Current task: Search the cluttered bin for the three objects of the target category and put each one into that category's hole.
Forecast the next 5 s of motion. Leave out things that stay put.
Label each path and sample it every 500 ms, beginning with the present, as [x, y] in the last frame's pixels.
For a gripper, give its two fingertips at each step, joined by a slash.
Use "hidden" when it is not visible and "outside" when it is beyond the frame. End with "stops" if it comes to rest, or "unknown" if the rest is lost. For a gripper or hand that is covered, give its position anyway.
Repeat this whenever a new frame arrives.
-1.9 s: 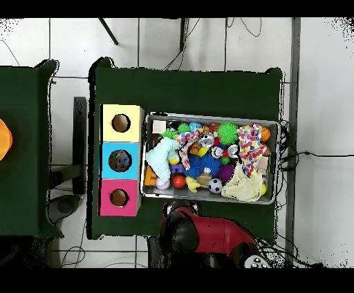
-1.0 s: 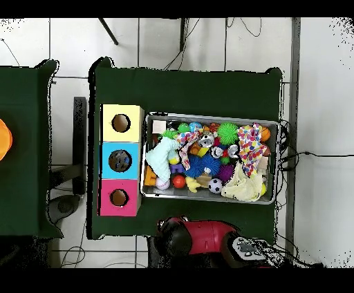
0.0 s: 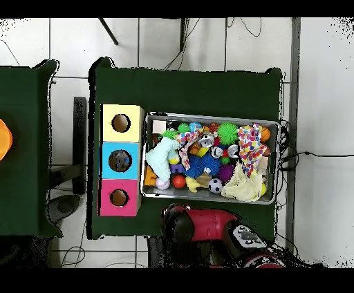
gripper: [171, 209]/[181, 207] [172, 201]/[182, 198] [170, 201]/[180, 198] [173, 201]/[182, 198] [173, 200]/[183, 198] [175, 202]/[185, 200] [174, 197]/[185, 195] [174, 188]/[186, 186] [172, 183]/[185, 181] [171, 167]/[183, 165] [169, 148]/[180, 146]

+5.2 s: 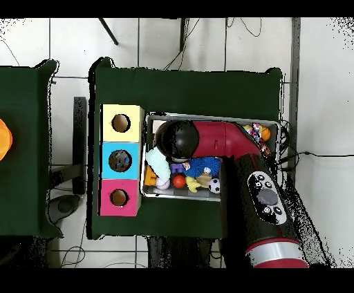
gripper: [170, 141]/[182, 139] [175, 133]/[187, 131] [179, 129]/[191, 128] [186, 133]/[197, 132] [189, 136]/[200, 135] [186, 139]/[197, 137] [182, 145]/[193, 143] [181, 145]/[192, 143] [180, 143]/[190, 141] stops

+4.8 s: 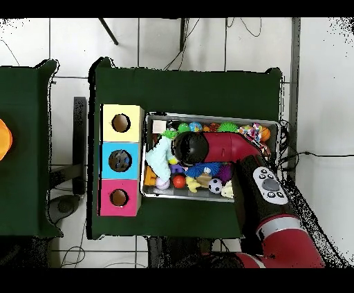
gripper: [179, 145]/[189, 143] [179, 145]/[189, 143] [178, 145]/[188, 143] [178, 145]/[188, 143] [178, 145]/[188, 143] [178, 145]/[188, 143] [177, 143]/[188, 140] [177, 142]/[187, 140] [177, 142]/[187, 140] [179, 142]/[186, 140] [182, 141]/[182, 141]

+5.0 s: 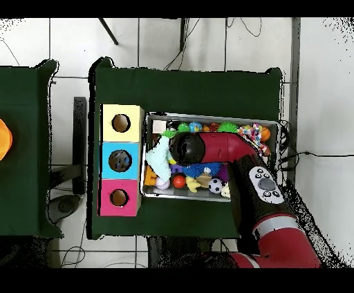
multicoloured polka-dot cloth: hidden hidden hidden [165, 153] [153, 155] [144, 159] hidden [125, 167] [123, 159] [124, 147] [127, 140]
gripper: [182, 141]/[182, 141] [182, 141]/[182, 141] [181, 143]/[181, 143] [168, 151]/[168, 151] [151, 153]/[151, 153] [144, 159]/[144, 159] [141, 164]/[141, 164] [132, 158]/[132, 158] [123, 146]/[123, 146] [125, 131]/[125, 131] [128, 129]/[128, 129]

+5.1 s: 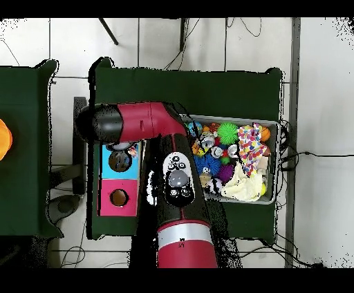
multicoloured polka-dot cloth: [128, 139] [127, 138] [122, 138] [122, 129] [123, 124] hidden hidden hidden hidden hidden hidden
gripper: [128, 129]/[128, 129] [128, 130]/[128, 130] [121, 129]/[121, 129] [121, 125]/[121, 125] [123, 122]/[123, 122] [124, 118]/[124, 118] [124, 114]/[124, 114] stops

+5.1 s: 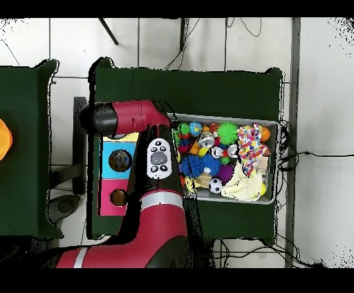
gripper: [124, 116]/[127, 115] [121, 121]/[126, 120] [116, 117]/[128, 114] [116, 114]/[129, 112] [152, 113]/[165, 112] [194, 119]/[206, 119] [207, 124]/[219, 125] [208, 124]/[220, 124] [216, 123]/[228, 124] [223, 127]/[234, 127] [225, 129]/[236, 129]

